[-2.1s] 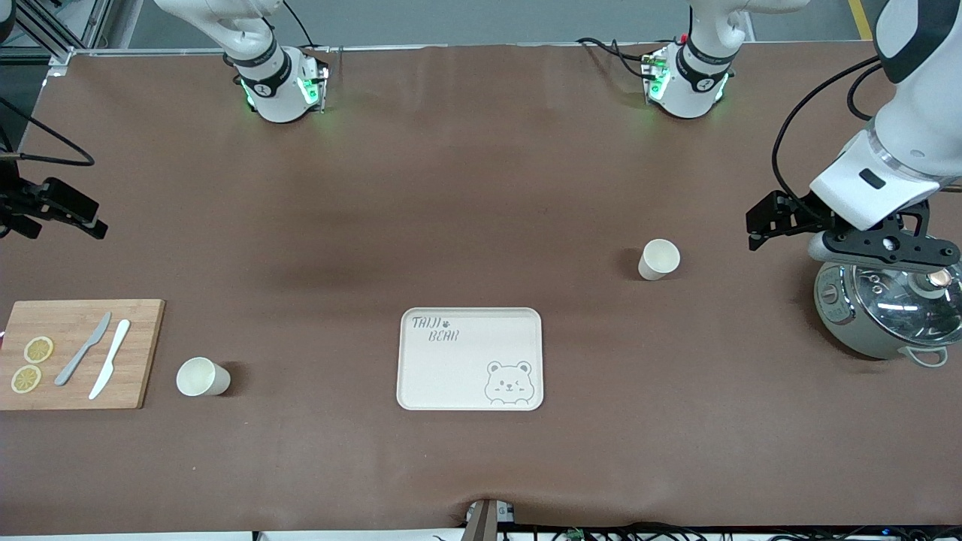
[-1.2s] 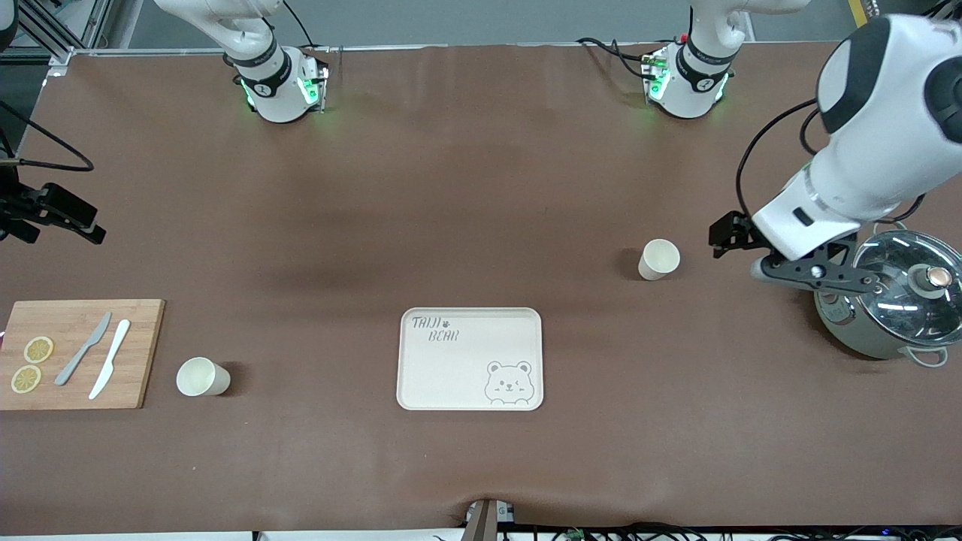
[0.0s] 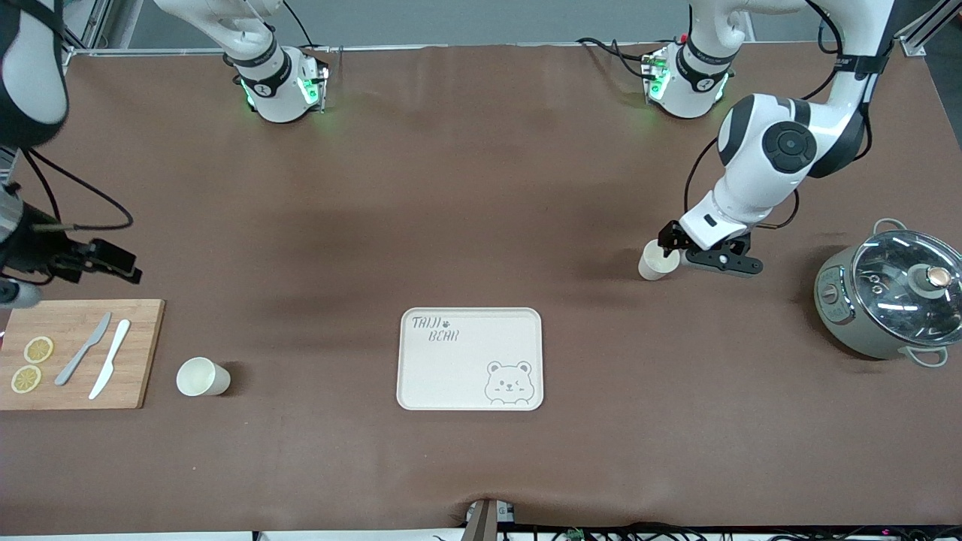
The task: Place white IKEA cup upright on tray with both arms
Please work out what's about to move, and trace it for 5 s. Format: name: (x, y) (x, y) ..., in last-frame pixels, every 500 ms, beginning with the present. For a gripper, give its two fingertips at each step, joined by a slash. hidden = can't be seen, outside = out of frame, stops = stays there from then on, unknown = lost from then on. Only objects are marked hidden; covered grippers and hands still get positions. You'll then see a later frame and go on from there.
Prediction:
white cup: (203, 377) (203, 377) (203, 377) (203, 377) (204, 379) (209, 386) (218, 397) (242, 396) (273, 393) (334, 378) (391, 365)
white cup: (658, 258) (658, 258) (658, 258) (658, 258) (658, 258) (658, 258) (657, 262) (629, 283) (568, 306) (537, 329) (515, 343)
robot's left gripper: (666, 254)/(710, 263) (662, 250)/(704, 258) (661, 250)/(703, 257) (656, 256)/(696, 263) (664, 258)/(703, 266) (664, 260)/(697, 267) (669, 268)/(673, 269) (648, 289)/(650, 289) (573, 311)/(575, 311) (537, 332)/(539, 332) (528, 344)/(530, 344)
robot's right gripper: (84, 279)/(139, 279) (153, 336)/(201, 336) (190, 367)/(234, 365) (198, 370)/(239, 367) (217, 374)/(229, 373) (219, 382)/(220, 382) (229, 395)/(231, 395) (254, 395)/(256, 394) (277, 393)/(279, 393) (345, 377)/(347, 377) (400, 363)/(402, 362)

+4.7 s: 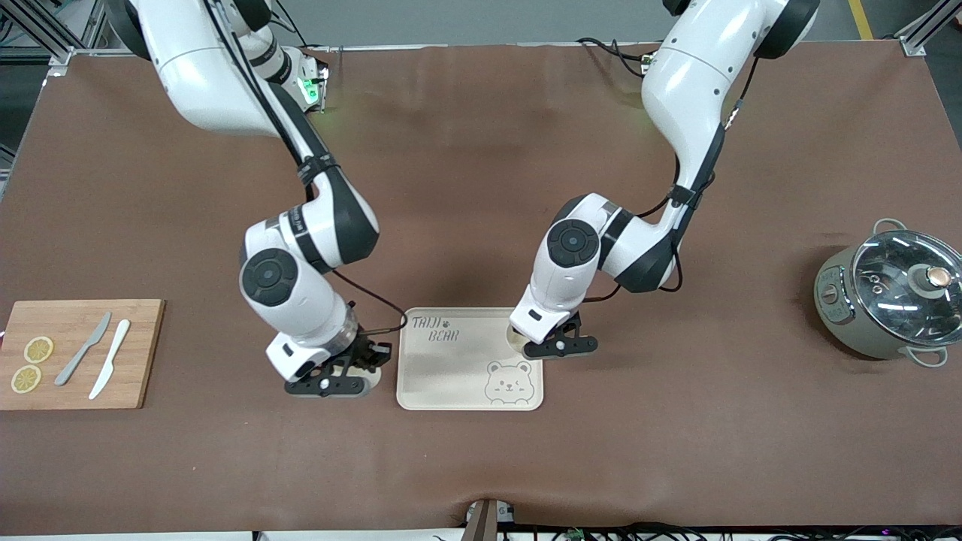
white cup: (358, 373) (412, 361) (433, 352) stops
white cup: (525, 338) (510, 346) (507, 353) stops
robot's left gripper: (538, 339)/(539, 339) (525, 349)/(527, 349) (519, 355)/(521, 355) (518, 357)/(520, 357) (512, 362)/(527, 360) (520, 373)/(564, 364) (654, 377)/(708, 376) (764, 368)/(821, 369) (822, 279)/(886, 283) (823, 234)/(891, 240) (813, 226)/(880, 233)
robot's right gripper: (372, 368)/(373, 368) (420, 361)/(421, 361) (444, 350)/(445, 350) (444, 350)/(448, 349) (429, 357)/(462, 350) (390, 375)/(435, 370) (312, 397)/(360, 399) (187, 384)/(234, 395) (111, 345)/(162, 355) (81, 286)/(134, 291) (70, 245)/(124, 248)

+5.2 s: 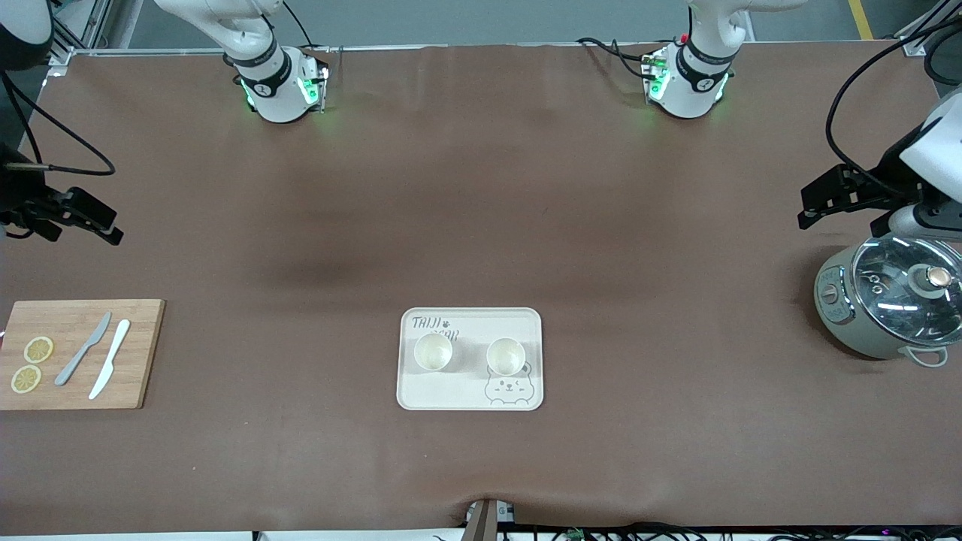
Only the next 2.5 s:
robot's left gripper: (804, 224)/(871, 232) (793, 224)/(860, 231) (780, 227)/(846, 231) (766, 235)/(830, 235) (760, 233)/(824, 234) (769, 231)/(835, 237)
robot's right gripper: (63, 237)/(118, 240) (47, 230)/(105, 233) (49, 227)/(107, 230) (49, 227)/(107, 230) (47, 227)/(106, 230) (28, 211)/(90, 215)

